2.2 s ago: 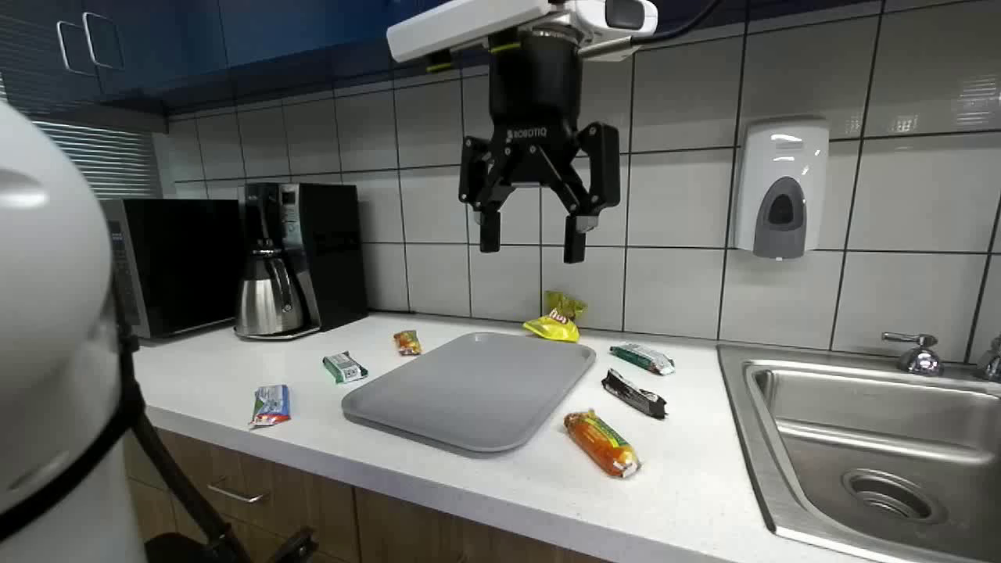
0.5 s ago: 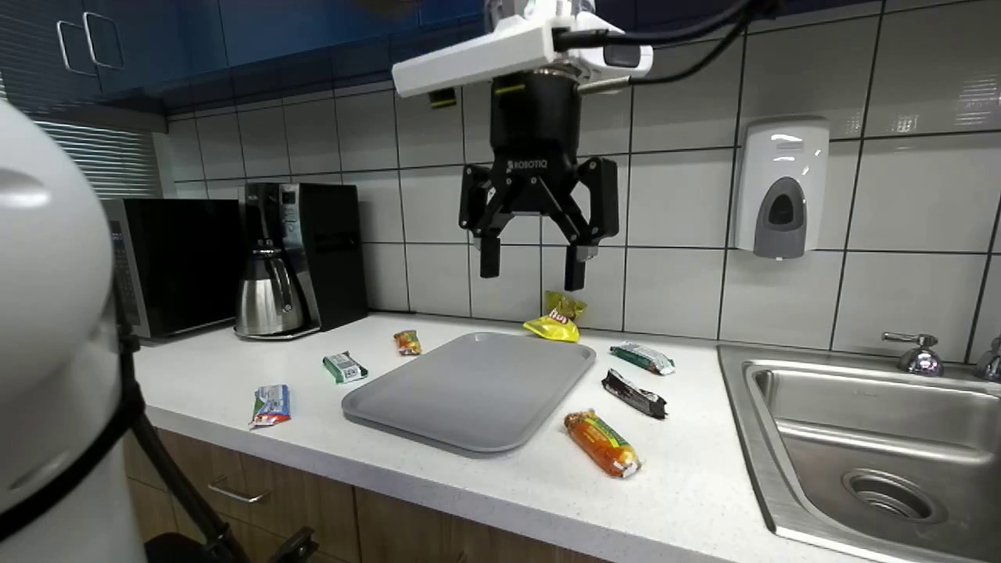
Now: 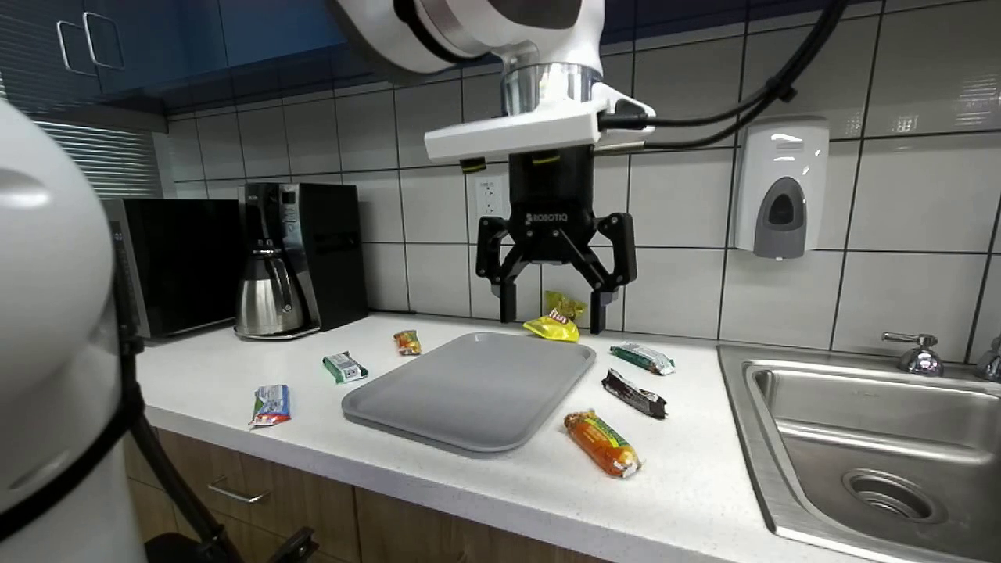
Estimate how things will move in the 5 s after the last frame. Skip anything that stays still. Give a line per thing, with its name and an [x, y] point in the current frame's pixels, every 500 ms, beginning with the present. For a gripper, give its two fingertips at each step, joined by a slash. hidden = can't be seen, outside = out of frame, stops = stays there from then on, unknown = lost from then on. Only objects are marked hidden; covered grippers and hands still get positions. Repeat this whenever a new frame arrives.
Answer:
gripper: [597, 331]/[512, 323] [619, 369]/[532, 361] [646, 381]/[563, 380] [654, 395]/[579, 398] [641, 403]/[574, 408] [642, 405]/[576, 411] [643, 405]/[576, 411] [641, 405]/[576, 414] [634, 417]/[572, 430] [632, 429]/[571, 444] [623, 437]/[580, 448]

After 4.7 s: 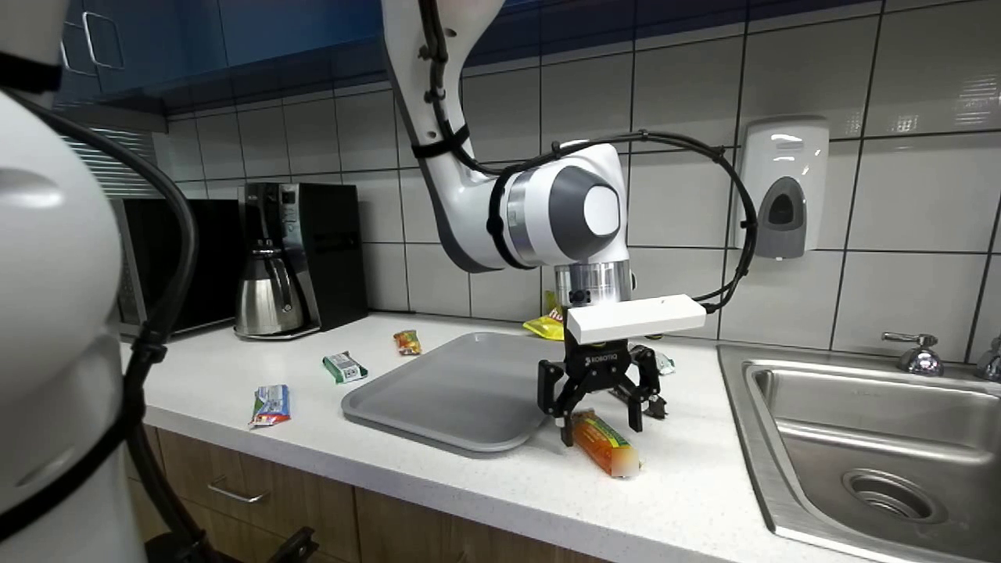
orange snack pack: [602, 443] [607, 444] [610, 439] [588, 420] [566, 400] [533, 393] [500, 402] [483, 413] stops
gripper: [632, 430]/[571, 445] [617, 441]/[586, 449] [619, 438]/[591, 445] [617, 417]/[589, 424] [588, 397]/[562, 404] [540, 389]/[516, 397] [508, 398]/[483, 405] [492, 414]/[467, 420] [505, 403]/[456, 415] [529, 376]/[473, 390] [565, 361]/[509, 375]

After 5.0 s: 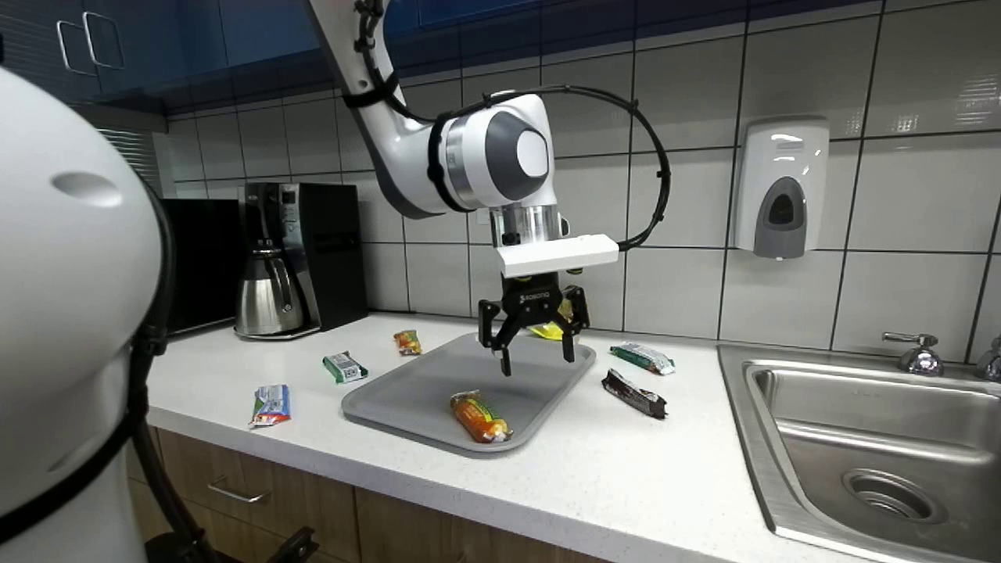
dark brown candy bar: [633, 394] [633, 394] [633, 394] [633, 394] [633, 394] [633, 394] [634, 394] [635, 396] [624, 386] [611, 376] [599, 366]
gripper: [565, 361]/[509, 375] [602, 355]/[547, 368] [646, 357]/[593, 371] [663, 371]/[613, 383] [668, 378]/[618, 390] [671, 384]/[621, 394] [661, 384]/[611, 395] [648, 395]/[622, 400] [642, 396]/[628, 399] [636, 374]/[623, 378] [606, 367]/[593, 371]

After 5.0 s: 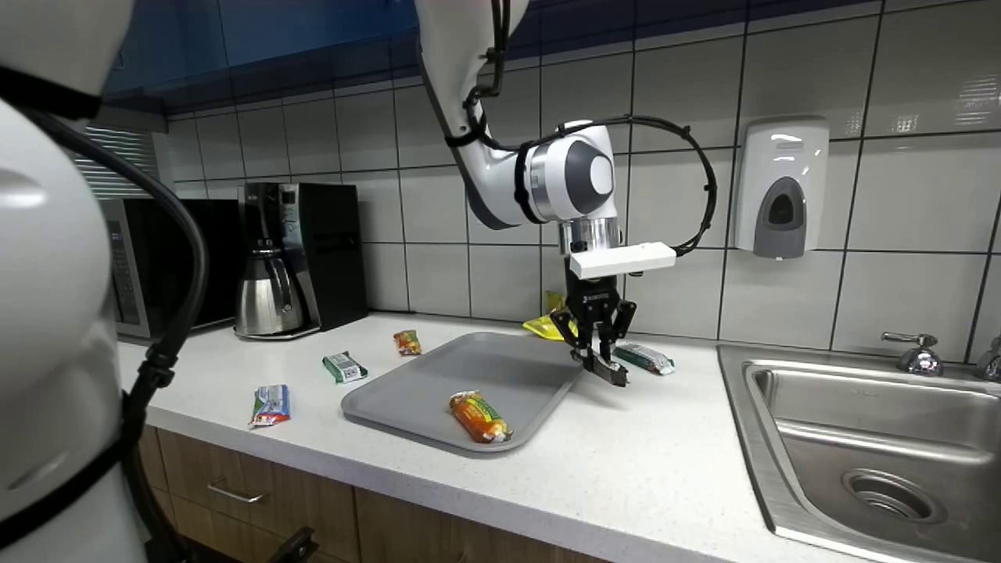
dark brown candy bar: [599, 366] [560, 369] [537, 373] [516, 377] [515, 380] stops
gripper: [606, 367]/[593, 371] [565, 372]/[551, 375] [535, 374]/[522, 377] [521, 380]/[507, 383] [529, 378]/[496, 383] [541, 368]/[492, 377] [542, 367]/[494, 376] [549, 364]/[501, 373] [576, 352]/[529, 361] [609, 347]/[564, 357] [630, 344]/[586, 355]

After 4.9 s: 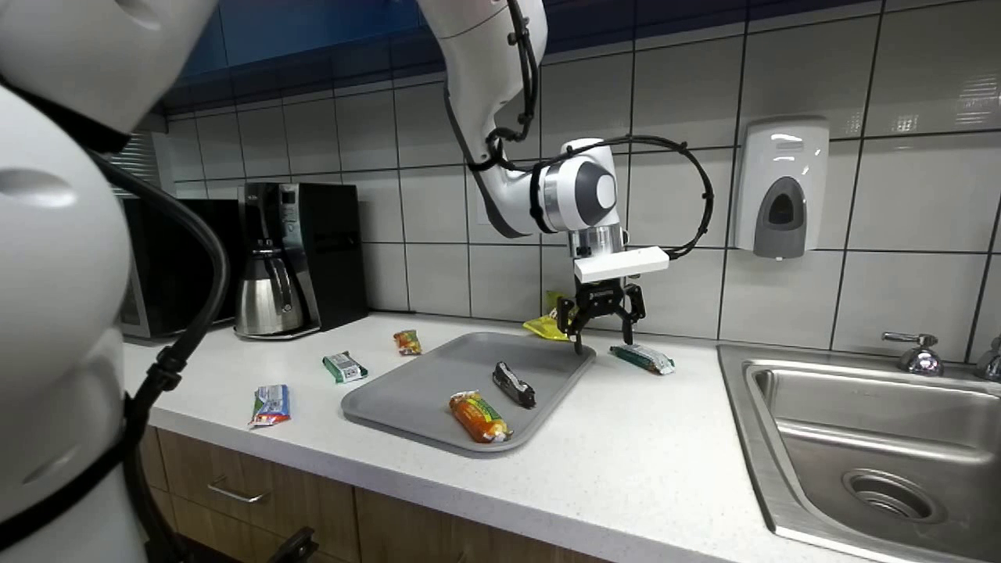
gripper: [626, 344]/[582, 355] [637, 348]/[593, 357] [648, 345]/[604, 355] [656, 347]/[613, 355] [659, 354]/[619, 363] [664, 347]/[626, 356] [663, 352]/[630, 360] [656, 358]/[640, 362] [660, 356]/[644, 360] [658, 347]/[642, 351] [641, 346]/[625, 350]

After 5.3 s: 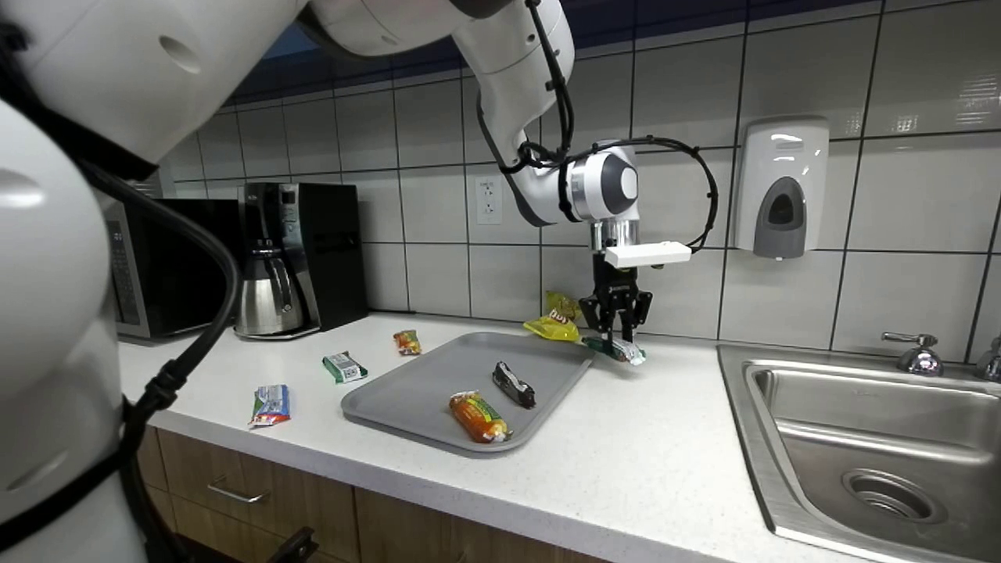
green and silver snack bar: [615, 349] [592, 352] [563, 352] [544, 358] [543, 361] stops
gripper: [627, 350]/[611, 353] [603, 353]/[586, 357] [575, 354]/[558, 356] [557, 359]/[540, 362] [556, 362]/[538, 365] [567, 355]/[528, 361] [563, 350]/[521, 356] [532, 342]/[489, 349] [499, 339]/[456, 344] [480, 332]/[437, 338] [462, 325]/[420, 332]

